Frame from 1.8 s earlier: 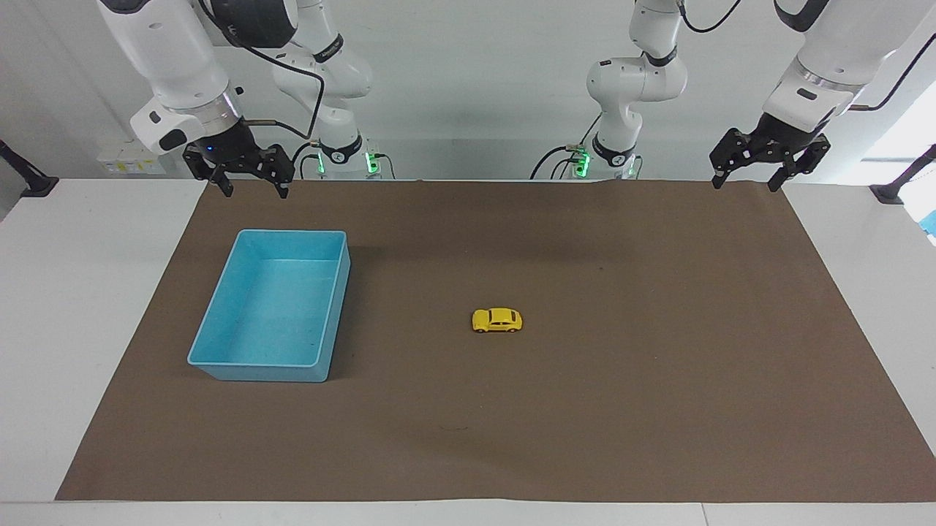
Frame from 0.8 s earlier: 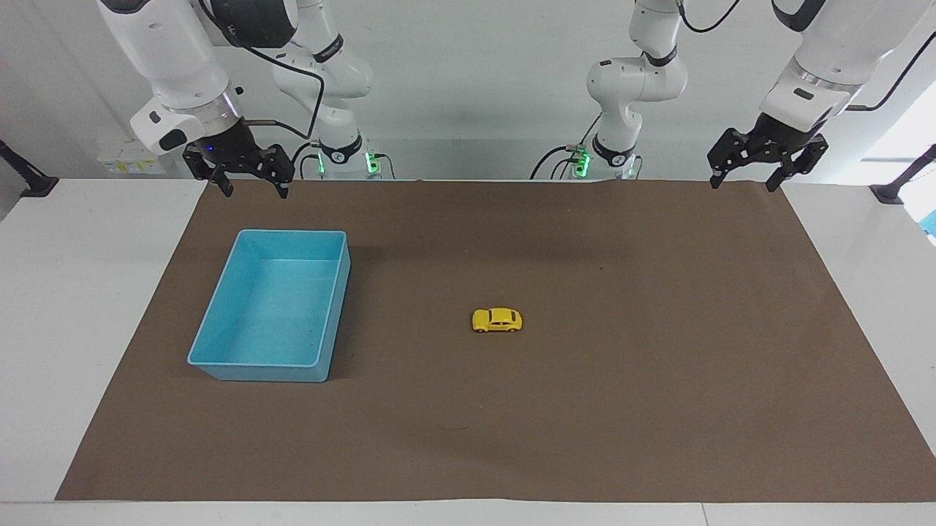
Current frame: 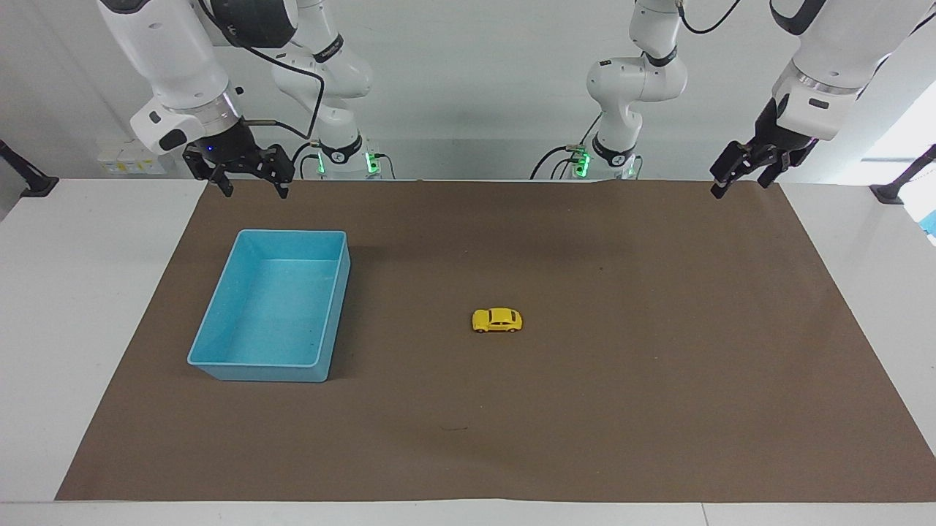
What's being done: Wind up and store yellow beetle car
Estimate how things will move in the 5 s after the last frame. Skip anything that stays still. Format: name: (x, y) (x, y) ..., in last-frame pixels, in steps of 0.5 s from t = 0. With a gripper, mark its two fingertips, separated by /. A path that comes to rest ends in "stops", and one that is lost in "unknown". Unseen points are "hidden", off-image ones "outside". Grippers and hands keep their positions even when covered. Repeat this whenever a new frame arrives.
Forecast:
yellow beetle toy car: (497, 320) (497, 320) (497, 320) (497, 320) (497, 320) (497, 320) (497, 320) (497, 320) (505, 321) (522, 322) (555, 325)
robot's left gripper: (719, 193)/(763, 183) (710, 209)/(733, 184) (666, 255)/(664, 220) (593, 293)/(587, 255) (538, 314)/(532, 277) (504, 330)/(498, 295) (502, 332)/(495, 297) (501, 327)/(498, 312) (502, 327)/(500, 312) (529, 329)/(526, 314) (564, 332)/(561, 317)

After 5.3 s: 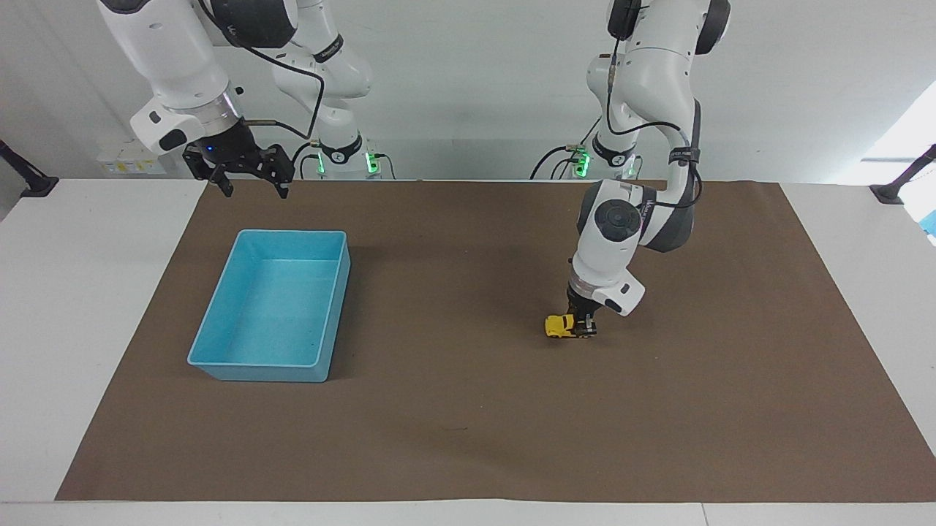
yellow beetle toy car: (570, 326) (569, 326) (467, 326) (369, 328) stops
robot's left gripper: (577, 334)/(573, 318) (591, 345)/(582, 314) (599, 337)/(588, 301) (602, 341)/(593, 304) (617, 339)/(611, 303) (651, 317)/(652, 284) (675, 301)/(693, 274) (716, 288)/(746, 268) (732, 274)/(775, 262) (723, 230)/(775, 226) (710, 196)/(764, 193)
robot's right gripper: (231, 192)/(282, 194) (231, 192)/(282, 194) (231, 192)/(282, 194) (231, 192)/(282, 194) (231, 192)/(282, 194) (232, 192)/(283, 194) (232, 194)/(283, 196) (250, 204)/(298, 209) (282, 222)/(326, 231) (301, 251)/(340, 264) (328, 266)/(363, 282)

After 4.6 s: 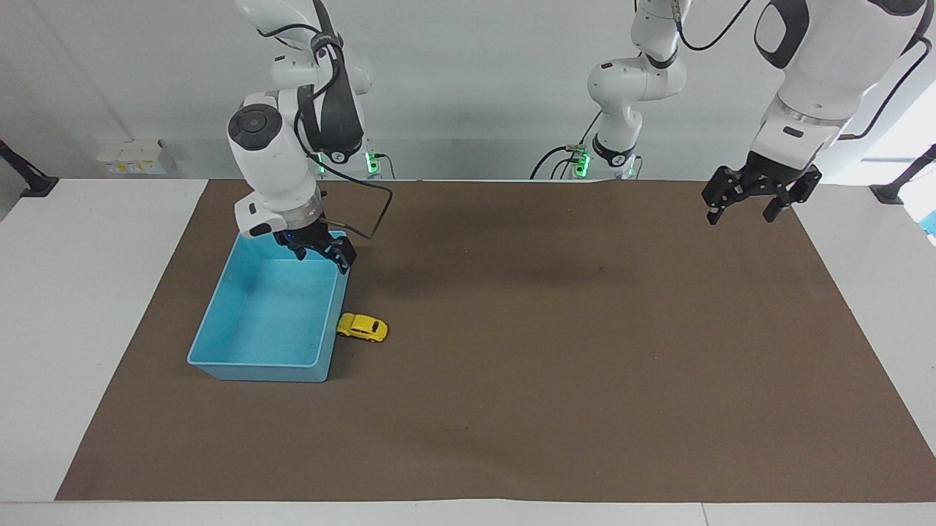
yellow beetle toy car: (363, 327) (363, 327) (363, 327) (363, 327) (363, 327) (363, 328) (366, 330) (370, 332) (376, 322) (373, 302) (351, 292)
robot's left gripper: (715, 219)/(767, 216) (711, 197)/(765, 194) (696, 183)/(748, 182) (699, 179)/(751, 178) stops
robot's right gripper: (304, 257)/(344, 270) (336, 271)/(368, 290) (366, 283)/(382, 314) (371, 291)/(375, 325) (371, 305)/(369, 340) (362, 313)/(358, 347) (365, 323)/(363, 340) (372, 323)/(371, 338) (377, 313)/(377, 329) (372, 289)/(375, 305) (352, 274)/(360, 288)

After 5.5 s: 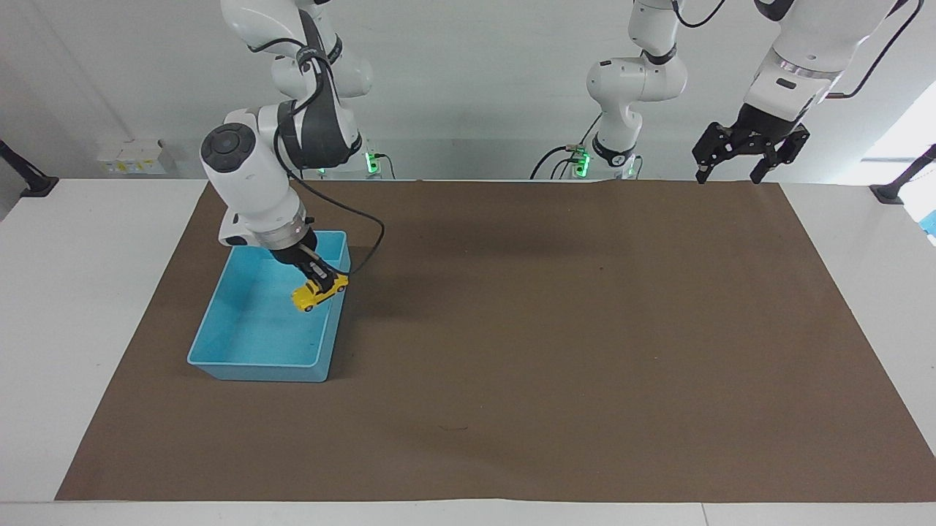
yellow beetle toy car: (320, 291) (287, 285) (282, 280) (284, 287) (288, 294) stops
robot's right gripper: (313, 278)/(325, 289) (278, 274)/(294, 280) (271, 269)/(290, 270) (273, 280)/(290, 280) (277, 286)/(295, 284) (281, 290)/(298, 288) (268, 289)/(308, 284) (255, 289)/(298, 285) (267, 278)/(311, 278) (253, 253)/(300, 254) (244, 220)/(292, 221)

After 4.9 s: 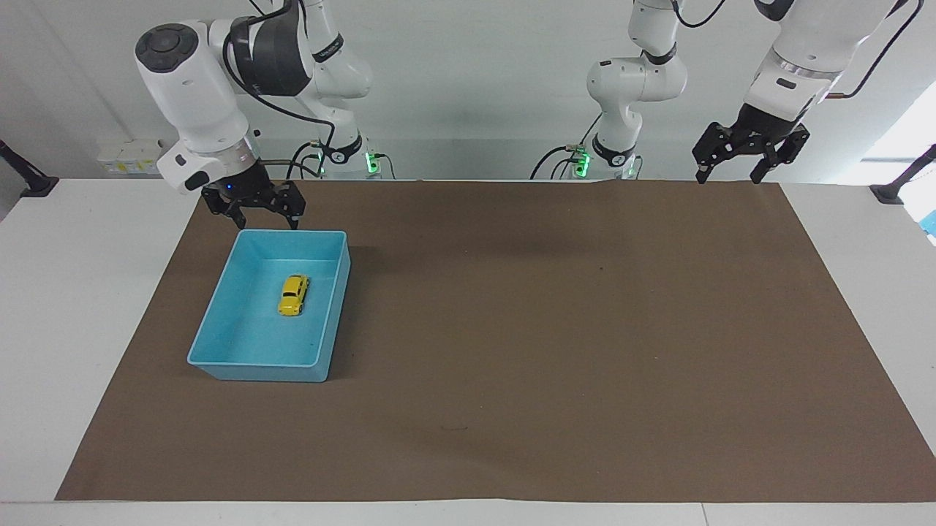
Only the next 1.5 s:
robot's right gripper: (244, 225)/(293, 226) (238, 196)/(288, 197) stops

